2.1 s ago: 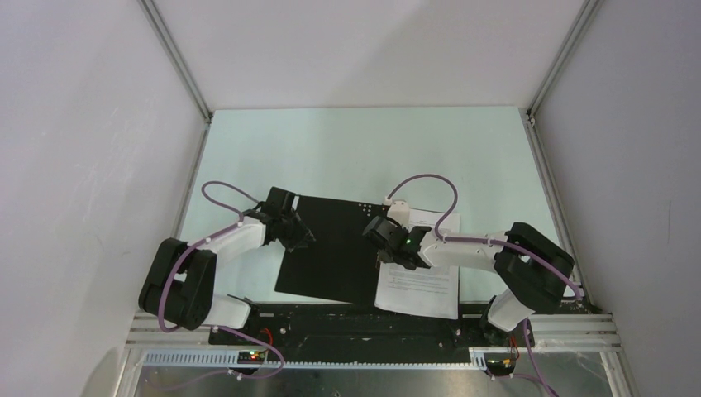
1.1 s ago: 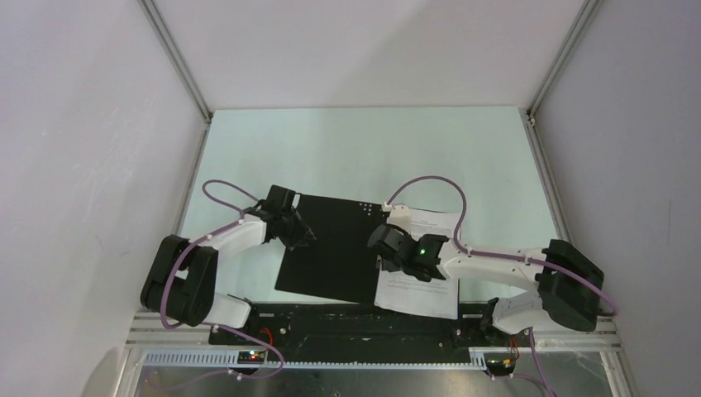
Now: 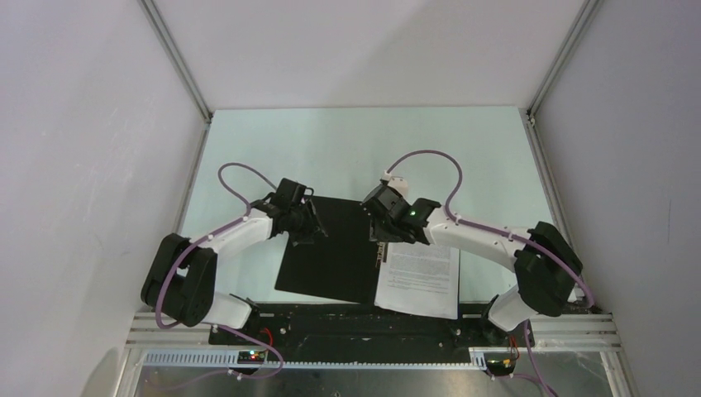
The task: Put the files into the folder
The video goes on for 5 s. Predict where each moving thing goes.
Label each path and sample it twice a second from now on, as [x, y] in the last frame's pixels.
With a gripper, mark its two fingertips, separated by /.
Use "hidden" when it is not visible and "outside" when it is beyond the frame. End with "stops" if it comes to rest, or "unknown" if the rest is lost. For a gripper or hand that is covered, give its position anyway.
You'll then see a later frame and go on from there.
white printed paper sheets: [419, 261] [419, 261] [419, 261] [417, 258] [410, 251] stops
robot's left gripper: [312, 240]/[325, 234] [312, 240]/[324, 234] [306, 235]/[319, 226] [307, 235]/[320, 226] [307, 235]/[319, 226] [316, 221]/[328, 213] [348, 215]/[357, 208] stops
robot's right gripper: [374, 234]/[386, 234] [378, 236]/[390, 236] [442, 227]/[466, 244] [440, 224]/[460, 243] [423, 203]/[442, 221] [416, 196]/[437, 203] [371, 232]/[379, 231] [364, 233]/[370, 232] [366, 239]/[368, 239] [368, 250]/[368, 250] [369, 254]/[369, 254]

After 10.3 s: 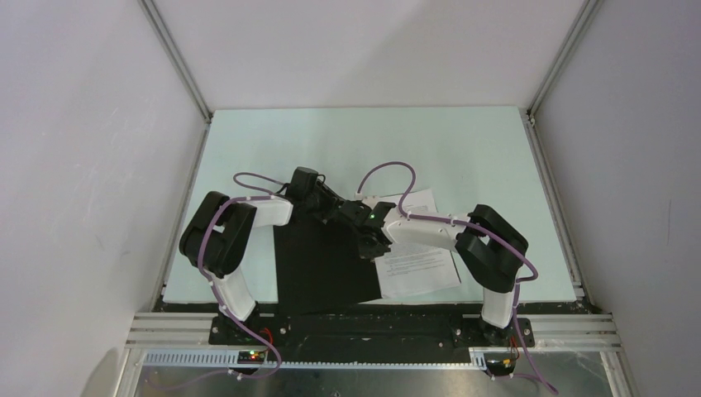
red folder with black interior: [365, 251] [365, 251] [365, 251] [365, 251] [367, 255] [369, 260] [369, 261] [369, 261] [372, 258] [381, 240] [383, 225]
white printed paper sheets: [412, 245] [412, 245] [412, 245] [412, 245] [414, 250] [418, 256] [419, 258] [419, 258] [421, 254] [429, 236] [431, 225]
robot's left gripper: [340, 214]/[346, 203] [339, 212]/[348, 200] [286, 205]/[307, 185] [263, 244]/[286, 225] [262, 247]/[285, 229] [257, 248]/[280, 228] [257, 248]/[280, 229] [257, 248]/[281, 229] [259, 248]/[282, 229] [276, 249]/[298, 231] [294, 240]/[314, 225]
robot's right gripper: [373, 256]/[373, 256] [373, 256]/[377, 256] [369, 246]/[381, 243] [367, 243]/[371, 241] [368, 247]/[372, 246] [371, 254]/[375, 252] [375, 253]/[379, 252] [374, 258]/[377, 257] [376, 259]/[377, 259] [388, 229]/[388, 229] [395, 217]/[395, 217]

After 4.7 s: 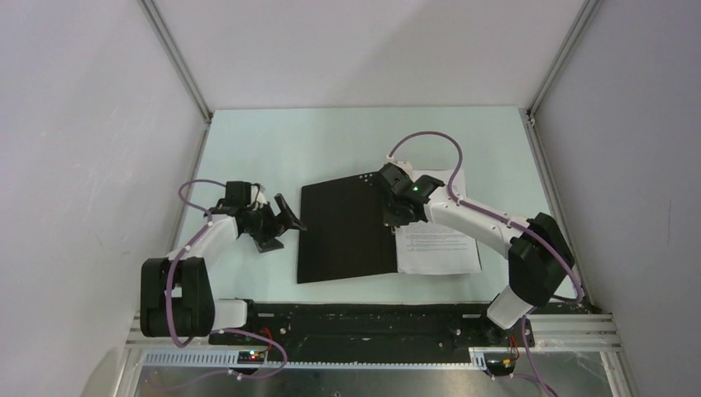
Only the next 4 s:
red folder with black interior: [387, 226] [380, 225] [374, 224] [367, 225] [372, 230] [384, 235] [389, 238] stops
white printed paper sheets: [434, 223] [428, 226] [422, 230] [405, 237] [393, 242] [392, 242] hidden hidden hidden
robot's left gripper: [284, 245]/[305, 228] [303, 236]/[322, 221] [310, 218]/[325, 205] [312, 204]/[327, 193] [321, 199]/[338, 190] [359, 198]/[379, 193] [383, 210]/[403, 205] [362, 203]/[386, 202] [304, 194]/[333, 193]
robot's right gripper: [392, 221]/[392, 221] [397, 215]/[397, 215] [396, 221]/[396, 221] [363, 235]/[363, 235] [340, 232]/[358, 234] [402, 202]/[427, 213] [449, 207]/[476, 222] [436, 211]/[466, 225] [412, 204]/[441, 215]

